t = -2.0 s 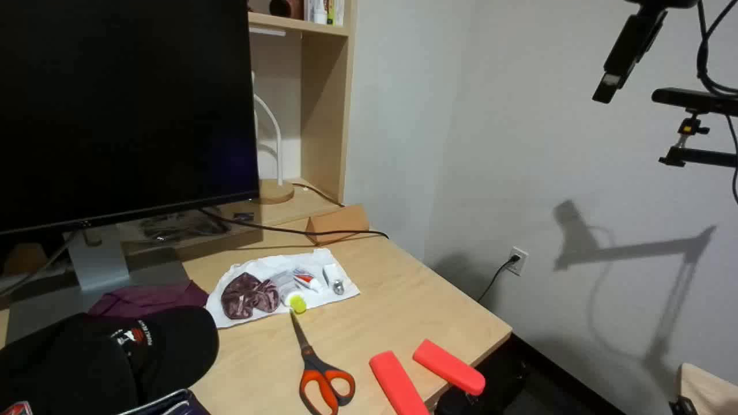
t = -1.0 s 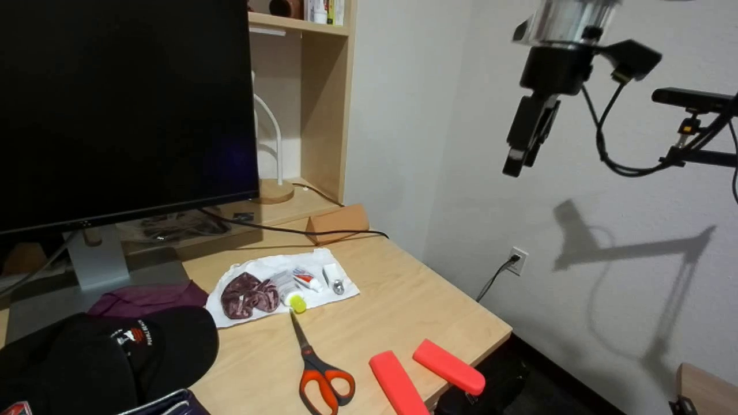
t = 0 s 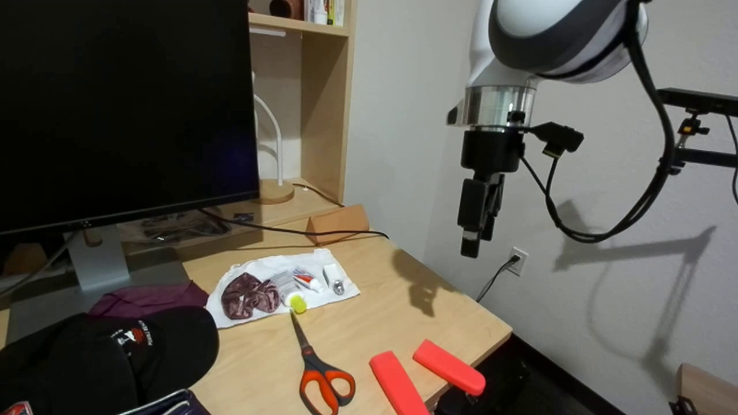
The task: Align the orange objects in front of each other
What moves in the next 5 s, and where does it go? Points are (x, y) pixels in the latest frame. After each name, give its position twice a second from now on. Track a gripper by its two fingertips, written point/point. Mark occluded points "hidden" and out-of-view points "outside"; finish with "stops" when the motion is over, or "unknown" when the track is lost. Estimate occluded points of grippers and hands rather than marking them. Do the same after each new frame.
short orange case half: (449, 367) (449, 367) (449, 367) (449, 367) (453, 369) (469, 354) (478, 327) (466, 300) (458, 308) stops
gripper: (485, 240)/(470, 255) (481, 309)/(461, 333) (473, 342)/(452, 374) (459, 354)/(439, 390) (444, 362)/(433, 382) (461, 346)/(459, 365) (468, 320)/(475, 337) (456, 296)/(469, 311) (447, 308)/(464, 321) (446, 307)/(467, 321) (448, 297)/(477, 322)

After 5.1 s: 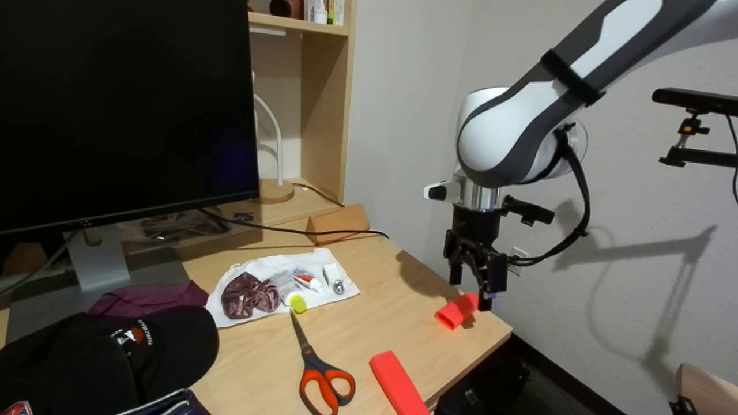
gripper: (456, 286)/(483, 310) (461, 268)/(471, 290) (456, 276)/(458, 300) (445, 326)/(419, 362) (442, 356)/(404, 398) (433, 354)/(394, 395) (424, 355)/(381, 389) (431, 366)/(385, 393) (430, 374)/(385, 402) (420, 380)/(386, 406) (408, 386)/(387, 402)

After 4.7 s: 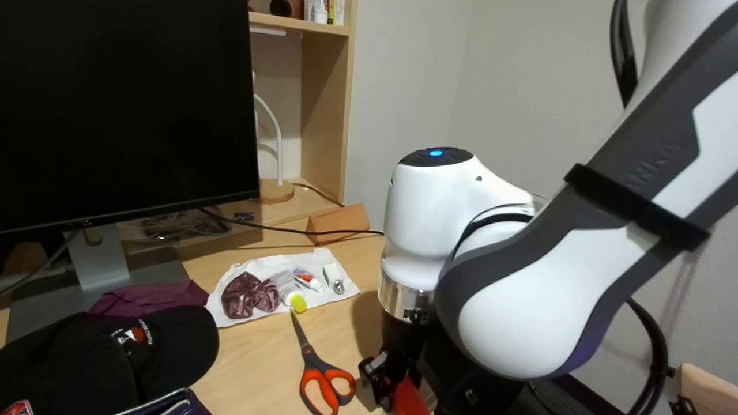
long orange case half: (404, 393) (404, 393) (411, 386) (416, 363) (416, 351) (404, 346) (398, 343) (402, 341) (407, 341) (415, 342) (423, 342)
gripper: (414, 384)/(386, 405) (409, 385)/(388, 400) (416, 380)/(393, 391) (422, 361)/(398, 367) (434, 350)/(409, 347) (409, 355)/(386, 344) (408, 355)/(387, 339) (408, 355)/(389, 337) (414, 357)/(395, 339) (434, 361)/(412, 346) (441, 356)/(418, 343)

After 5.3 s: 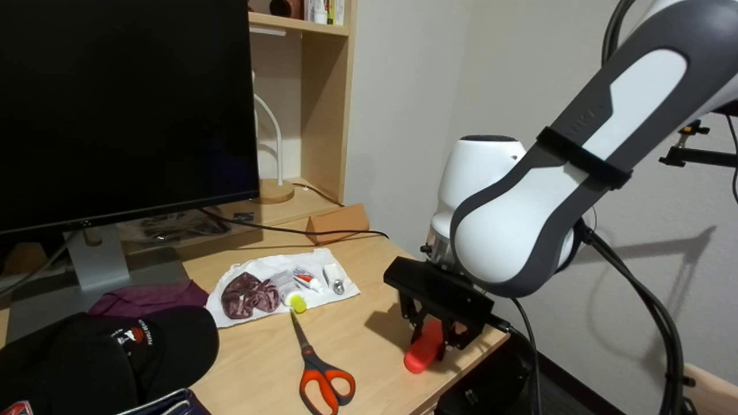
long orange case half: (428, 342) (423, 338) (421, 337) (418, 336) (415, 335) (411, 335) (410, 336) (414, 340) stops
gripper: (440, 356)/(417, 342) (433, 350)/(411, 337) (430, 350)/(410, 336) (428, 350)/(408, 335) (426, 350)/(407, 334) (431, 362)/(396, 332) (431, 367)/(392, 334) (427, 366)/(393, 336) (420, 363)/(400, 345) (432, 374)/(394, 339) (431, 340)/(385, 311)

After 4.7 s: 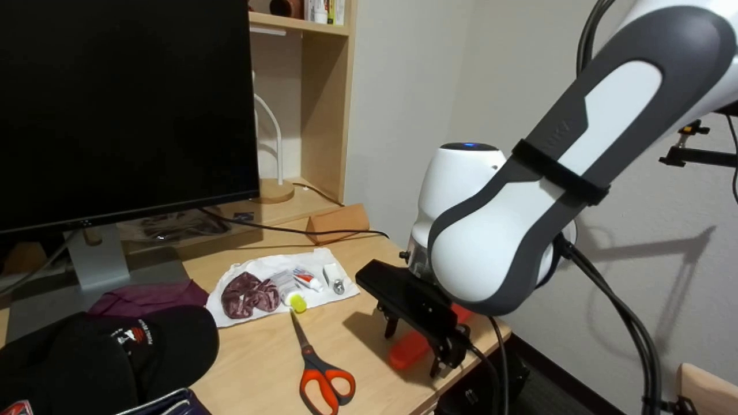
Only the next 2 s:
gripper: (433, 372)/(392, 337) (428, 304)/(379, 279) (483, 278)/(426, 269) (520, 287)/(476, 297) (518, 292)/(489, 314)

